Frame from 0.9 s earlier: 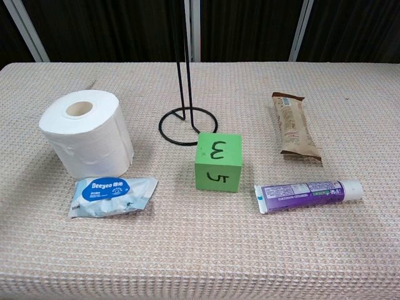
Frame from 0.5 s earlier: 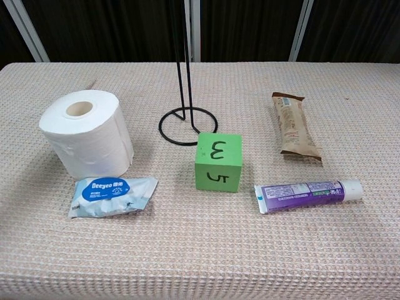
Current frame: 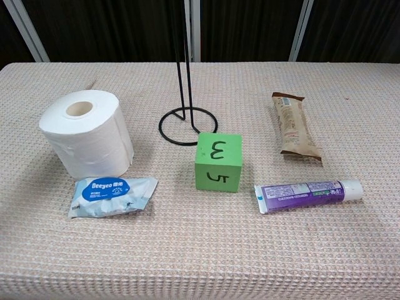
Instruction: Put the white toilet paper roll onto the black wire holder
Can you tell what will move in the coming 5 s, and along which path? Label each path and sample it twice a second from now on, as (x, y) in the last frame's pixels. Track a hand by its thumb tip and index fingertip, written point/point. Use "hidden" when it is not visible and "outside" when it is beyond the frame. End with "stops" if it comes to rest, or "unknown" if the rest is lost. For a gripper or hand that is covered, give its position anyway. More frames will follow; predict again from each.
white toilet paper roll: (88, 134) (88, 134) (88, 134) (88, 134) (89, 133) (90, 132) (70, 97) hidden hidden hidden (159, 1)
robot hand: outside outside (12, 133)/(29, 84) (40, 142)/(52, 87) (76, 148)/(82, 87) (88, 157)/(92, 84) (69, 126)/(68, 46) outside outside outside outside

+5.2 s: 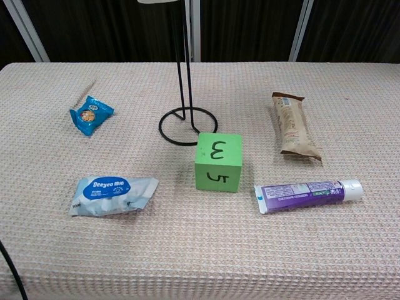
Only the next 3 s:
white toilet paper roll: (159, 1) (177, 6) (179, 28) (180, 55) (187, 87) (190, 102) (190, 102)
robot hand: outside outside (178, 36)/(175, 0) (177, 62)/(176, 0) (169, 72)/(171, 0) (139, 64)/(143, 0) outside

